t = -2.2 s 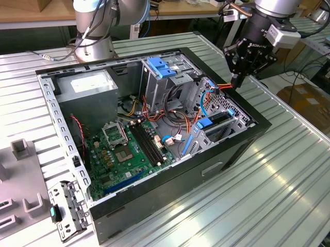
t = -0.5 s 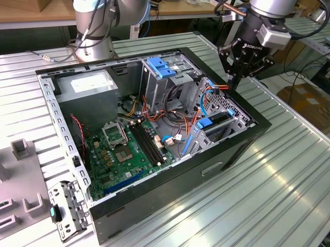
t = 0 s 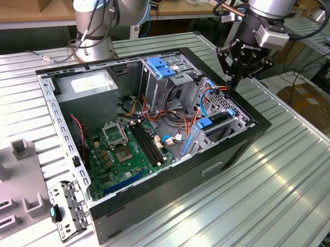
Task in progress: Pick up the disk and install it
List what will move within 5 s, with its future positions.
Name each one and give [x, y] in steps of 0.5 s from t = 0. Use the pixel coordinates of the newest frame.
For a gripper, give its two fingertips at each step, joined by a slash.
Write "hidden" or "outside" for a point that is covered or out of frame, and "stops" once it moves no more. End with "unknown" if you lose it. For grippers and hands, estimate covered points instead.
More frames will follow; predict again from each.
gripper: [229, 86]/[232, 87] [229, 86]/[232, 87] [229, 87]/[232, 87] [229, 87]/[231, 88] [229, 87]/[231, 88] [228, 87]/[231, 88] [228, 87]/[230, 89] [228, 87]/[230, 89] [227, 88]/[229, 89] [224, 89]/[226, 90] [225, 92]/[227, 93]

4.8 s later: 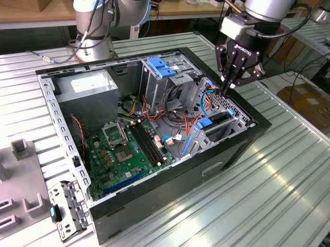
gripper: [224, 90]/[226, 92] [227, 94]/[229, 96] [229, 97]/[231, 99] [229, 97]/[231, 99] [228, 97]/[230, 99] [227, 98]/[229, 100] [227, 99]/[229, 101] [225, 101]/[227, 103] [224, 104]/[226, 105] [223, 107]/[225, 109] [223, 107]/[225, 109]

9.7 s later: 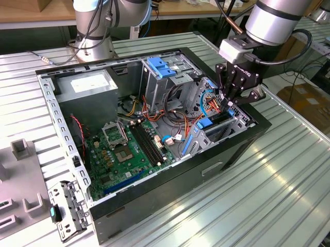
gripper: [224, 108]/[224, 108] [224, 108]/[224, 108] [220, 110]/[220, 110] [219, 109]/[219, 110] [221, 104]/[222, 104] [226, 93]/[226, 93] [221, 88]/[222, 88] [217, 84]/[217, 85] [218, 85]/[218, 85] [216, 87]/[219, 89] [214, 90]/[218, 93]

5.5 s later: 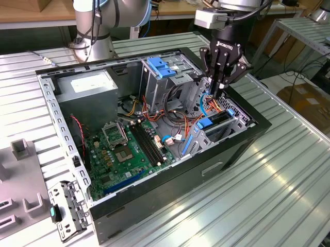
gripper: [214, 92]/[218, 95] [215, 94]/[217, 95] [215, 96]/[217, 97] [212, 98]/[214, 99] [212, 100]/[214, 101] [213, 103]/[215, 104] [216, 106]/[218, 108] stops

